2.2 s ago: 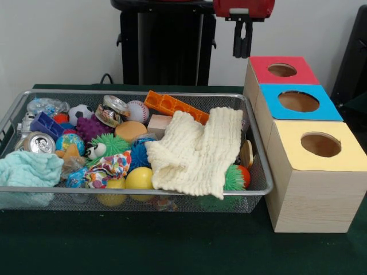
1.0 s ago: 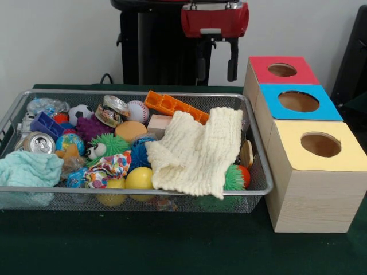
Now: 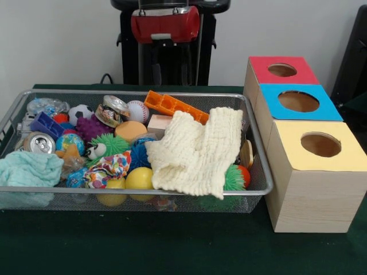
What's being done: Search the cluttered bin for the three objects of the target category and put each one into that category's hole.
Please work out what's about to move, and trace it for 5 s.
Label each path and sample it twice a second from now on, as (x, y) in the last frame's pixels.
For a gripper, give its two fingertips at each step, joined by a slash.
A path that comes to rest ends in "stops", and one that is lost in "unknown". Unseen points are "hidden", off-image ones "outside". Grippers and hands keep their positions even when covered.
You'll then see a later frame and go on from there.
gripper: (180, 84)/(157, 84) (183, 75)/(160, 75) (171, 72)/(146, 72) (154, 72)/(129, 72) (149, 74)/(123, 74) (136, 80)/(111, 80) (120, 87)/(94, 87) (108, 100)/(82, 100) (105, 113)/(79, 114) (100, 119)/(73, 121) (88, 128)/(60, 130)

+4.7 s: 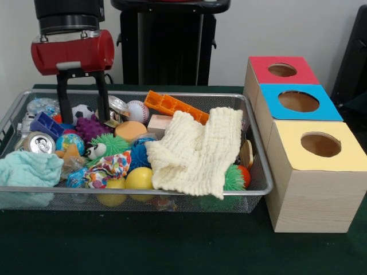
gripper: (97, 123)/(70, 124) (84, 130)/(56, 133) (77, 138)/(49, 140) (78, 145)/(50, 147) (77, 148)/(49, 150) (83, 155)/(53, 158) (95, 176)/(67, 179) (92, 183)/(65, 186) (58, 177)/(31, 179) (51, 173)/(24, 176) (73, 156)/(47, 159)

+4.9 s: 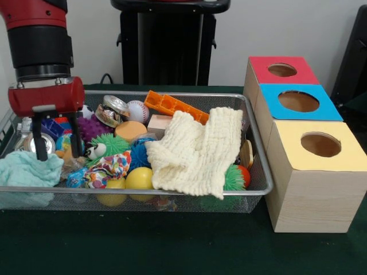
gripper: (69, 161)/(42, 164) (86, 144)/(61, 147) (90, 144)/(66, 147) (100, 153)/(76, 157) (101, 155)/(78, 158) (75, 151)/(51, 154) (79, 154)/(56, 156) (110, 162)/(87, 166) (103, 164)/(82, 167) (86, 160)/(64, 163) (89, 157)/(67, 159)

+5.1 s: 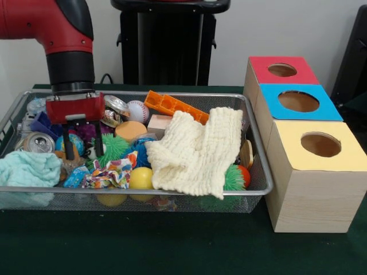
small tan plush bear: (68, 155) (68, 155) (66, 155) (58, 155) (53, 156) (54, 156) stops
blue globe ball: (70, 146) (70, 146) (69, 146) (67, 147) (65, 147) (66, 147) (66, 148) (66, 148) (66, 148) (63, 148) (62, 148)
gripper: (93, 157)/(72, 160) (108, 161)/(86, 164) (103, 161)/(82, 164) (87, 159)/(66, 161) (81, 157)/(59, 159) (83, 157)/(62, 159) (63, 134)/(41, 135) (51, 124)/(29, 124) (86, 136)/(65, 138) (93, 139)/(72, 141) (73, 137)/(52, 138)

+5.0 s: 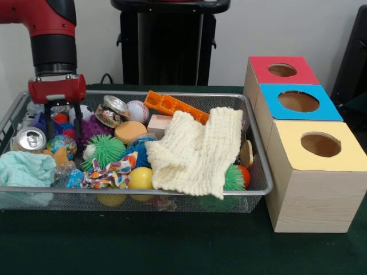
small tan plush bear: (57, 157) (57, 157) (57, 157) (57, 157) (57, 157) (60, 158) (65, 160) (62, 162) (55, 160) stops
green spiky ball: (104, 152) (104, 152) (107, 154) (99, 151) (97, 154) (99, 153) (101, 153) (99, 154) (96, 154) stops
gripper: (73, 137)/(52, 138) (72, 138)/(50, 139) (94, 153)/(72, 155) (76, 162)/(54, 163) (50, 158)/(28, 158) (72, 164)/(50, 165) (81, 176)/(59, 178) (76, 182)/(55, 184) (66, 173)/(45, 175) (63, 165)/(42, 167) (56, 166)/(56, 166)

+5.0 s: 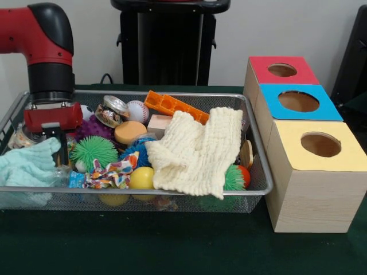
small tan plush bear: (55, 158) (62, 159) (61, 144) (60, 134) (60, 122) (65, 102) (71, 80) (86, 72) (122, 68) (139, 59) (154, 53)
blue globe ball: (60, 144) (64, 144) (65, 136) (65, 131) (66, 127) (66, 123) stops
gripper: (56, 166)/(56, 166) (67, 166)/(67, 166) (63, 149)/(63, 149) (61, 132)/(61, 132) (63, 125)/(63, 125) (67, 101)/(67, 101) (70, 76)/(70, 76) (85, 70)/(85, 70) (121, 68)/(121, 68) (143, 58)/(143, 58) (157, 52)/(157, 52)

